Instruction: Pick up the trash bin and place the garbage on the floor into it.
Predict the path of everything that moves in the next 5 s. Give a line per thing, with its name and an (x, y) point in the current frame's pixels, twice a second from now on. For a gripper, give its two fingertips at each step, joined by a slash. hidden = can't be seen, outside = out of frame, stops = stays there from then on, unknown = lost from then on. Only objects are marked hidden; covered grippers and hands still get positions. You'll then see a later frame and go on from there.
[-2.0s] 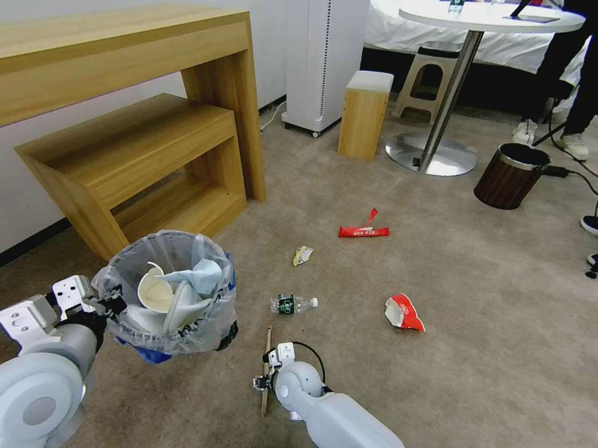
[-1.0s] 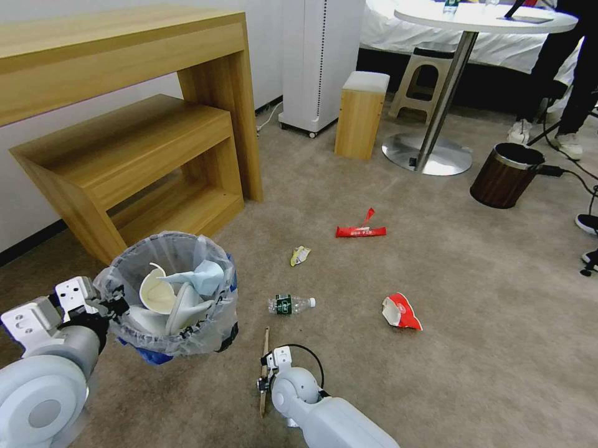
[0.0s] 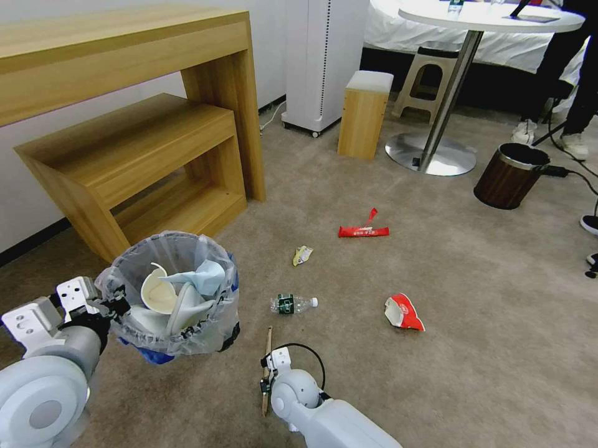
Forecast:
trash bin with plastic liner: (172, 297) (172, 297) (172, 297) (172, 297) (172, 297) (173, 297) (174, 297) (179, 300) (191, 305) (213, 319) (237, 329)
wooden stick: (266, 371) (266, 371) (266, 371) (266, 371) (264, 371) (267, 370) (269, 345) (271, 288) (281, 220) (250, 189) (200, 205)
robot's left gripper: (123, 290)/(123, 289) (123, 290)/(123, 289) (123, 290)/(123, 289) (123, 289)/(123, 289) (123, 290)/(123, 289) (124, 289)/(125, 289) (124, 289)/(125, 289) (134, 291)/(134, 291) (145, 295)/(145, 295) (167, 306)/(168, 306) (194, 310)/(194, 310)
robot's right gripper: (273, 376)/(269, 377) (272, 376)/(268, 378) (273, 376)/(264, 378) (282, 373)/(257, 381) (270, 375)/(256, 380) (270, 377)/(265, 379) (273, 367)/(271, 367) (270, 295)/(270, 295) (285, 243)/(285, 243) (257, 218)/(256, 218) (210, 234)/(210, 234)

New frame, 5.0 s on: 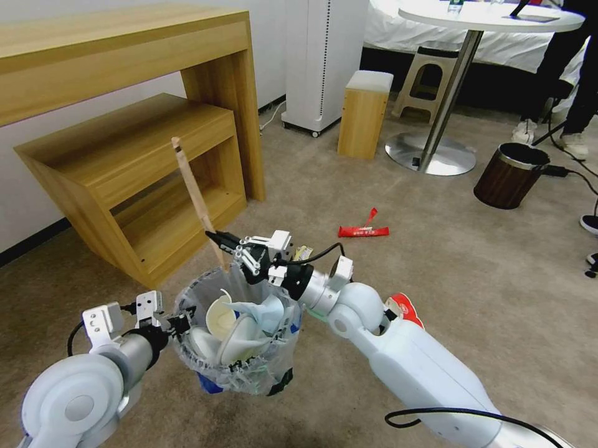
trash bin with plastic liner: (237, 329) (238, 326) (238, 323) (231, 318) (212, 310) (193, 301) (175, 293) stops
wooden stick: (200, 205) (211, 233) (221, 260) (221, 274) (203, 269) (184, 265) (163, 255) stops
crushed red paper cup: (404, 313) (404, 313) (404, 313) (404, 313) (404, 313) (404, 313) (404, 313) (404, 316) (411, 343) (415, 355) (415, 355)
plastic bottle with green label: hidden hidden hidden hidden hidden (293, 304) (293, 304) (293, 307) (292, 333) (292, 344) (292, 344)
robot's left gripper: (194, 310)/(194, 310) (193, 304)/(194, 304) (193, 300)/(193, 300) (194, 299)/(194, 299) (181, 294)/(182, 293) (152, 292)/(152, 291) (128, 285)/(129, 285) stops
robot's right gripper: (210, 234)/(210, 234) (206, 251)/(206, 251) (220, 247)/(217, 252) (233, 237)/(216, 262) (253, 223)/(225, 254) (367, 195)/(333, 206) (480, 194)/(435, 193) (498, 224)/(453, 219) (482, 224)/(439, 219) (458, 240)/(417, 237) (440, 308)/(402, 311)

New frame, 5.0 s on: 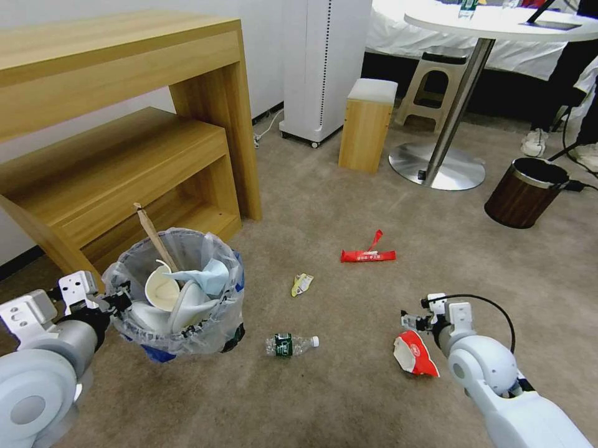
trash bin with plastic liner: (178, 294) (180, 294) (180, 293) (180, 292) (180, 292) (180, 292) (193, 298) (216, 308) (237, 324) (245, 332) (249, 333)
wooden stick: (164, 254) (166, 254) (167, 252) (167, 251) (167, 251) (168, 251) (182, 256) (206, 265) (226, 279) (235, 286) (240, 284)
crushed red paper cup: (415, 355) (415, 355) (415, 355) (415, 354) (413, 354) (413, 353) (386, 313) (341, 249) (282, 242) (235, 253) (219, 279)
robot's left gripper: (128, 286)/(129, 285) (129, 285)/(130, 285) (131, 284)/(132, 284) (132, 283)/(133, 283) (131, 283)/(131, 283) (132, 283)/(132, 283) (132, 282)/(133, 282) (155, 288)/(156, 288) (196, 309)/(197, 308) (199, 313)/(199, 313) (203, 313)/(203, 312)
robot's right gripper: (440, 308)/(402, 311) (425, 326)/(391, 331) (427, 337)/(394, 343) (425, 348)/(397, 355) (415, 355)/(404, 358) (411, 353)/(411, 353) (411, 338)/(411, 338) (370, 249)/(370, 249) (290, 253)/(290, 253) (240, 260)/(240, 261) (237, 275)/(236, 280)

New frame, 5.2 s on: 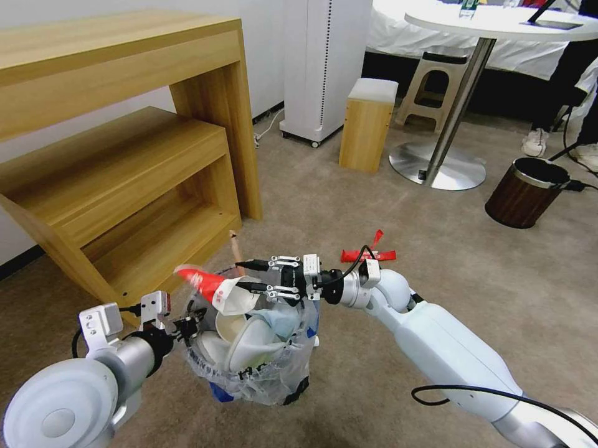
trash bin with plastic liner: (251, 334) (247, 331) (221, 320) (203, 313) (203, 313) (198, 314) (190, 315) (190, 314) (193, 314) stops
wooden stick: (243, 282) (243, 280) (219, 275) (201, 271) (200, 271) (197, 271) (193, 271) (194, 271) (196, 270) stops
crushed red paper cup: (219, 291) (212, 301) (193, 298) (180, 295) (180, 295) (175, 295) (170, 295) (170, 295) (172, 294) stops
plastic bottle with green label: (292, 344) (292, 344) (292, 344) (291, 345) (291, 347) (291, 354) (291, 362) (291, 362) (291, 362) (291, 361) (288, 353)
robot's left gripper: (204, 313)/(204, 312) (203, 312)/(203, 312) (174, 301)/(174, 300) (151, 301)/(151, 301) (155, 302)/(155, 302) (155, 302)/(156, 302) (141, 301)/(142, 301) (142, 302)/(142, 302) (143, 301)/(143, 300) (148, 301)/(148, 301) (149, 300)/(150, 300)
robot's right gripper: (239, 269)/(237, 284) (256, 249)/(250, 293) (293, 218)/(279, 261) (344, 204)/(314, 221) (364, 227)/(333, 240) (354, 243)/(324, 257) (337, 288)/(316, 312) (326, 325)/(318, 357) (310, 331)/(306, 363) (306, 335)/(303, 368) (300, 329)/(296, 361)

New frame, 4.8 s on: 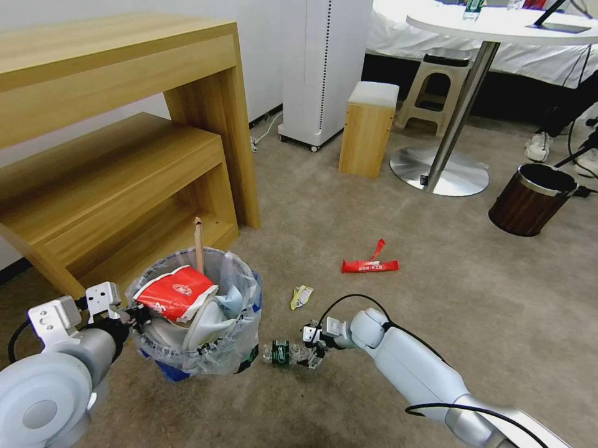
trash bin with plastic liner: (197, 313) (196, 313) (197, 313) (199, 313) (199, 313) (202, 315) (207, 315) (210, 318) stops
wooden stick: (201, 269) (200, 269) (202, 269) (203, 269) (203, 269) (206, 271) (213, 273) (216, 276) (216, 276) stops
crushed red paper cup: (177, 294) (176, 293) (178, 294) (179, 295) (180, 294) (182, 296) (187, 297) (190, 300) stops
plastic bottle with green label: (289, 354) (288, 351) (285, 343) (281, 334) (286, 311) (301, 262) (278, 212) (226, 203) (195, 232) (204, 253) (227, 281)
robot's left gripper: (149, 301)/(149, 301) (148, 299)/(148, 299) (150, 301)/(150, 301) (151, 301)/(152, 301) (152, 300)/(152, 300) (154, 301)/(154, 301) (160, 302)/(161, 302) (164, 305)/(164, 305) stops
robot's right gripper: (303, 332)/(300, 364) (300, 332)/(298, 365) (296, 332)/(293, 356) (293, 335)/(292, 342) (295, 319)/(294, 323) (316, 276)/(315, 280) (296, 228)/(294, 233) (249, 222)/(247, 228) (220, 254)/(218, 261) (226, 260)/(224, 268) (237, 235)/(228, 274)

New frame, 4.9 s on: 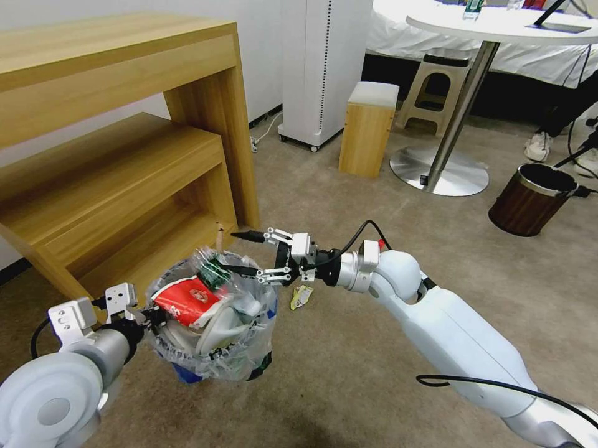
trash bin with plastic liner: (213, 315) (213, 315) (200, 311) (192, 308) (193, 309) (193, 310) (195, 312) (198, 313) stops
wooden stick: (220, 273) (222, 275) (209, 272) (202, 269) (203, 270) (204, 271) (206, 272) (208, 273) stops
crushed red paper cup: (192, 301) (193, 299) (180, 296) (173, 293) (174, 294) (175, 294) (177, 296) (179, 297) stops
robot's left gripper: (167, 301)/(167, 301) (167, 301)/(167, 301) (153, 299)/(154, 299) (145, 296)/(145, 295) (147, 296)/(148, 296) (147, 297)/(147, 297) (148, 299)/(148, 299) (152, 299)/(152, 299) stops
robot's right gripper: (233, 242)/(226, 274) (244, 225)/(230, 275) (306, 187)/(278, 215) (408, 198)/(372, 206) (410, 204)/(374, 212) (399, 210)/(364, 220) (370, 266)/(339, 274) (330, 306)/(302, 307) (313, 320)/(284, 320) (324, 320)/(296, 318) (323, 319)/(296, 318)

